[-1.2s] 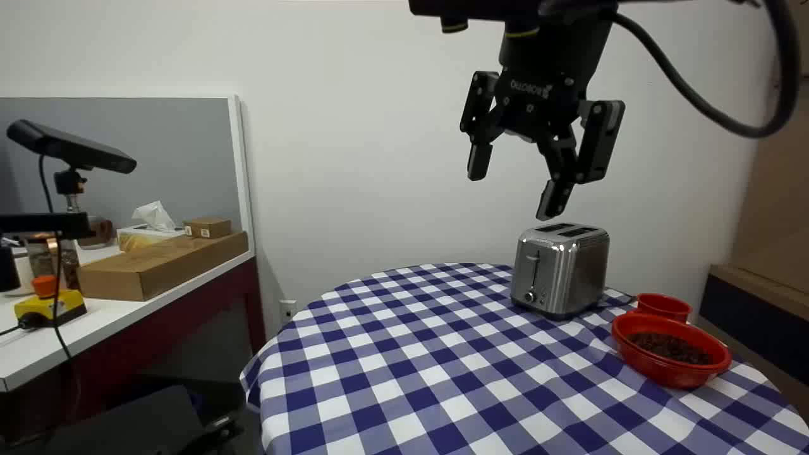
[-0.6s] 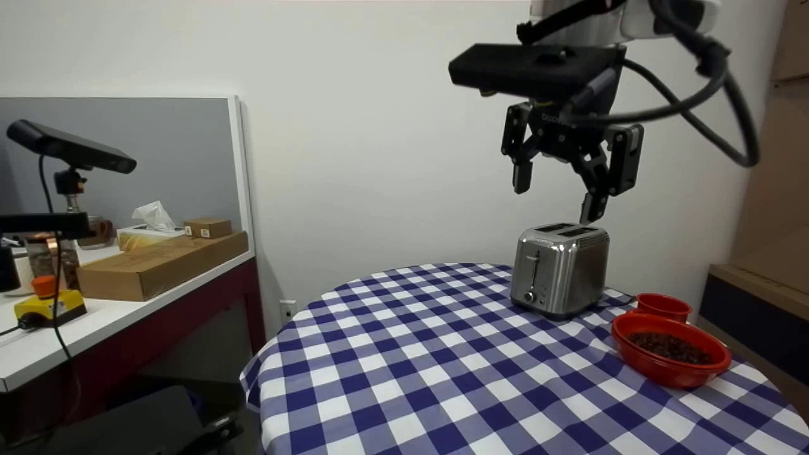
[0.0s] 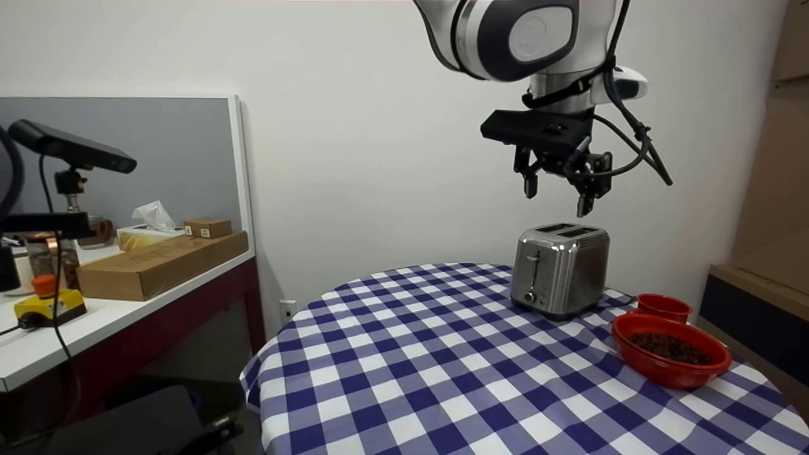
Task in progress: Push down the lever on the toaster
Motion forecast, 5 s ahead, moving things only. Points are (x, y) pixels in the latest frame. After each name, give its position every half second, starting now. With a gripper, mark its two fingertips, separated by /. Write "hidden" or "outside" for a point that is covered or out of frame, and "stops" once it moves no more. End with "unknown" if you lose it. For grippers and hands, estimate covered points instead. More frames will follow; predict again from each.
toaster lever: (532, 258) (532, 258) (532, 258) (532, 258) (532, 258) (532, 258) (532, 258) (532, 260) (531, 271) (532, 281) (533, 284)
gripper: (581, 215)/(534, 198) (590, 217)/(546, 205) (571, 210)/(553, 205) (559, 214)/(559, 214) (552, 225)/(552, 225) (550, 239)/(550, 239) (543, 250)/(543, 250) (538, 263)/(537, 263) (537, 270)/(537, 269) (536, 283)/(536, 283) (540, 285)/(539, 283)

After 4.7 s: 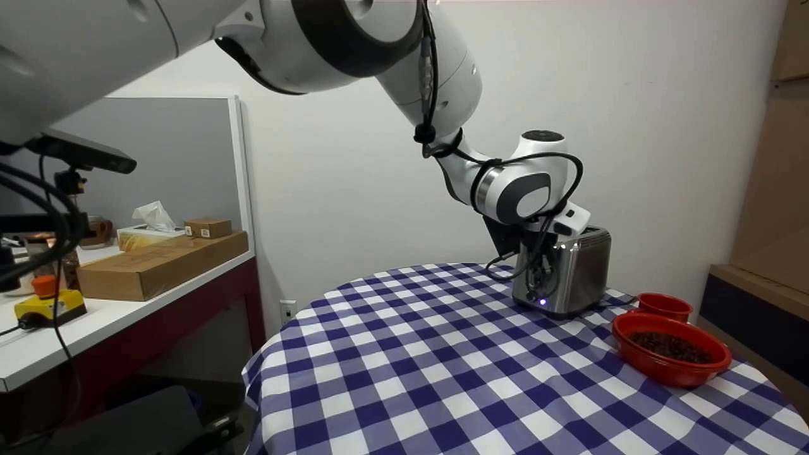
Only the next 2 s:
gripper: (537, 283)/(537, 283) (545, 292)/(541, 283) (560, 275)/(541, 253) (572, 231)/(538, 211) (541, 204)/(498, 186)

